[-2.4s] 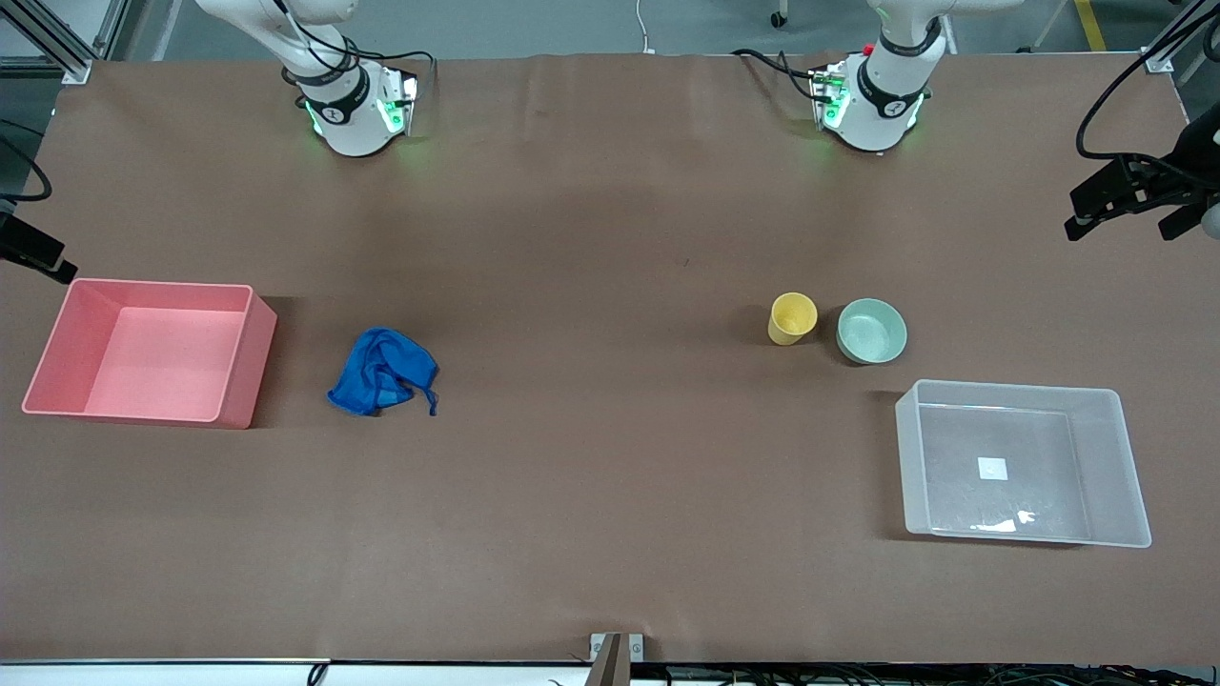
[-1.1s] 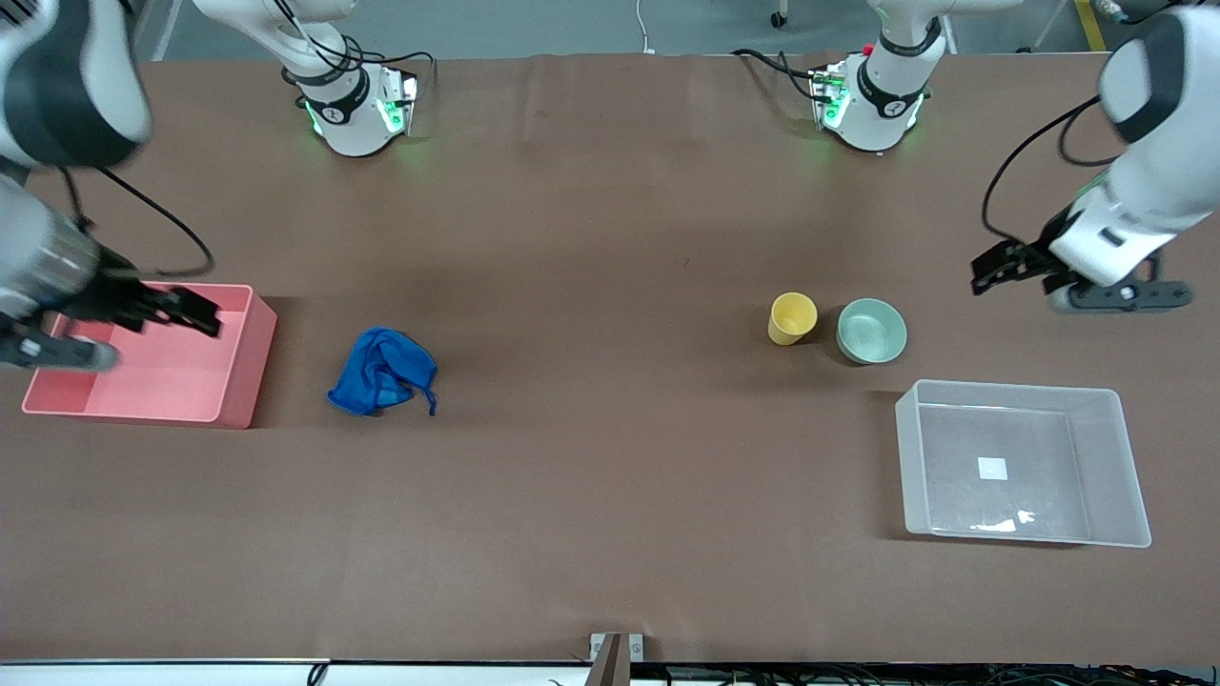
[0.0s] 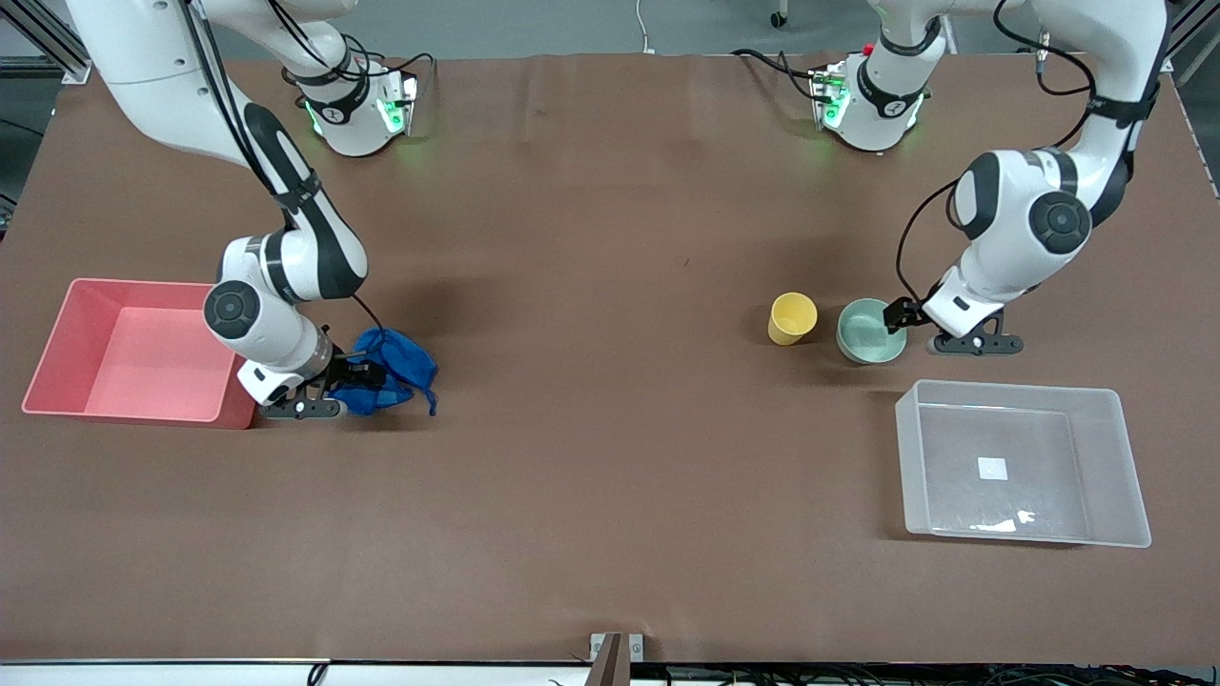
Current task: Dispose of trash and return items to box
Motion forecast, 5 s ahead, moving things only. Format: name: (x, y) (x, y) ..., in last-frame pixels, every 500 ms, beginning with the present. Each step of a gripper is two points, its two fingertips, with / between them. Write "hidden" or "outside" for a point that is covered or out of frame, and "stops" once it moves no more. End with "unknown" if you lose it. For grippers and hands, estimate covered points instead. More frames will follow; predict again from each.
blue cloth: (385, 372) (383, 369) (344, 354) (184, 332) (108, 343) (159, 345) (179, 350) (185, 358) (191, 365) stops
mint green bowl: (871, 332) (871, 329) (880, 322) (933, 331) (993, 383) (1003, 434) (996, 451) (985, 456) (974, 461) stops
robot's left gripper: (892, 329)/(941, 330) (881, 326)/(919, 329) (894, 328)/(898, 329) (947, 331)/(950, 331) (1028, 387)/(1031, 387) (1040, 443)/(1043, 443) (1011, 455)/(1013, 455) (995, 462)/(1008, 462) (1036, 456)/(1089, 458) (1000, 325)/(1068, 328) (899, 286)/(961, 289)
robot's right gripper: (329, 388)/(377, 386) (350, 385)/(374, 386) (322, 371)/(331, 371) (150, 357)/(161, 357) (58, 368)/(68, 367) (130, 364)/(138, 363) (115, 373)/(160, 368) (29, 335)/(100, 337) (18, 294)/(96, 305) (12, 264)/(90, 277) (10, 265)/(88, 278)

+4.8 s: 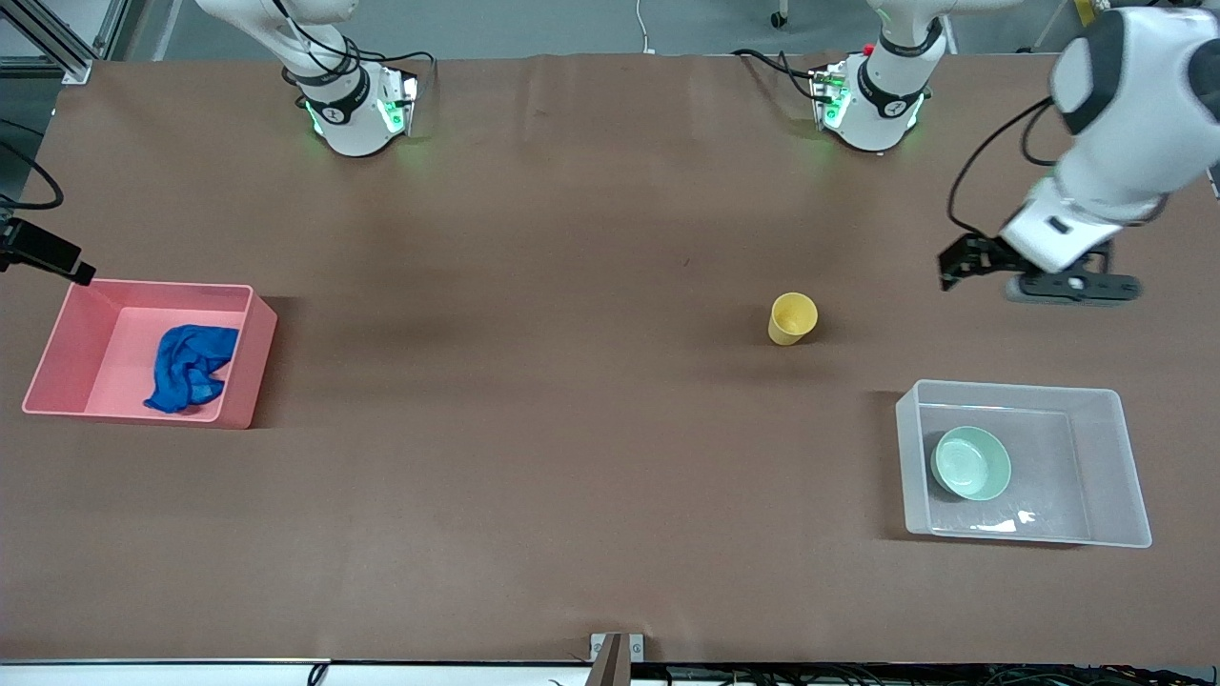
yellow cup: (791, 318) (791, 318) (791, 318) (794, 319) (798, 320) (895, 375) (997, 433) (988, 447) (978, 452) stops
robot's left gripper: (945, 286)/(1010, 290) (852, 299)/(909, 303) (800, 315)/(849, 320) (791, 319)/(815, 323) (812, 325)/(814, 325) (931, 359)/(934, 360) (1020, 437)/(1022, 437) (1006, 458)/(1009, 458) (988, 453)/(1012, 456) (1022, 446)/(1085, 452) (1066, 301)/(1141, 305)

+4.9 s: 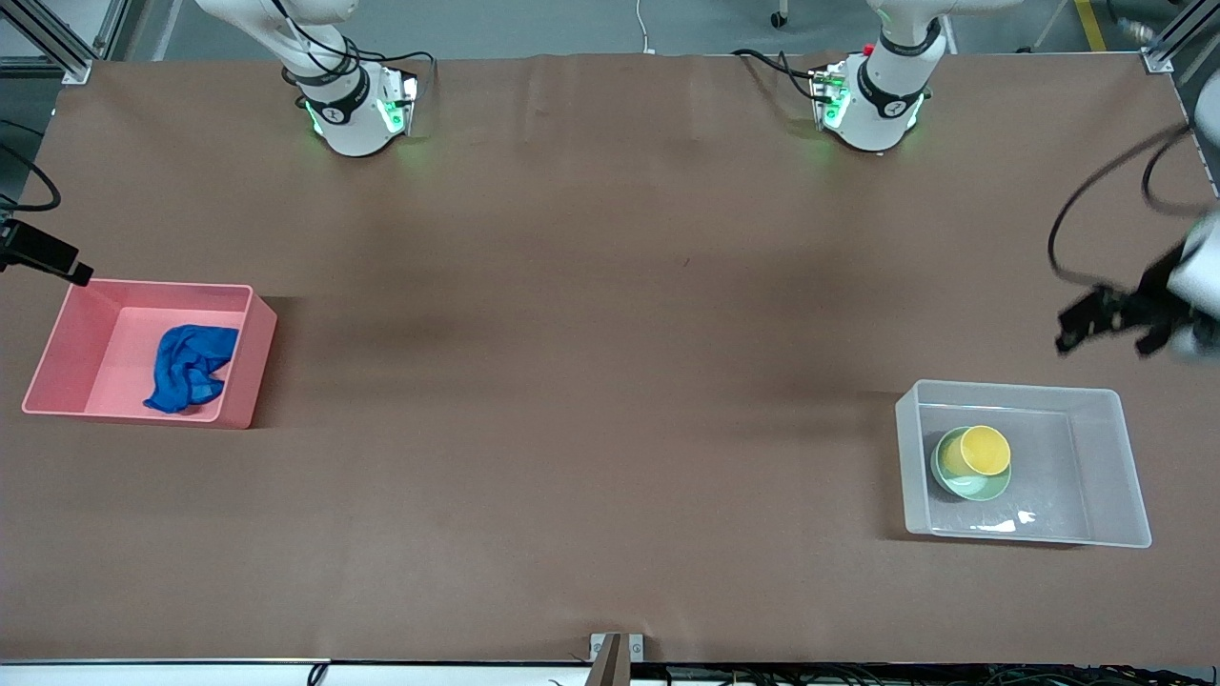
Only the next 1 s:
robot's left gripper: (1061, 347)/(1134, 349) (1098, 258)/(1184, 263) (1097, 240)/(1185, 246)

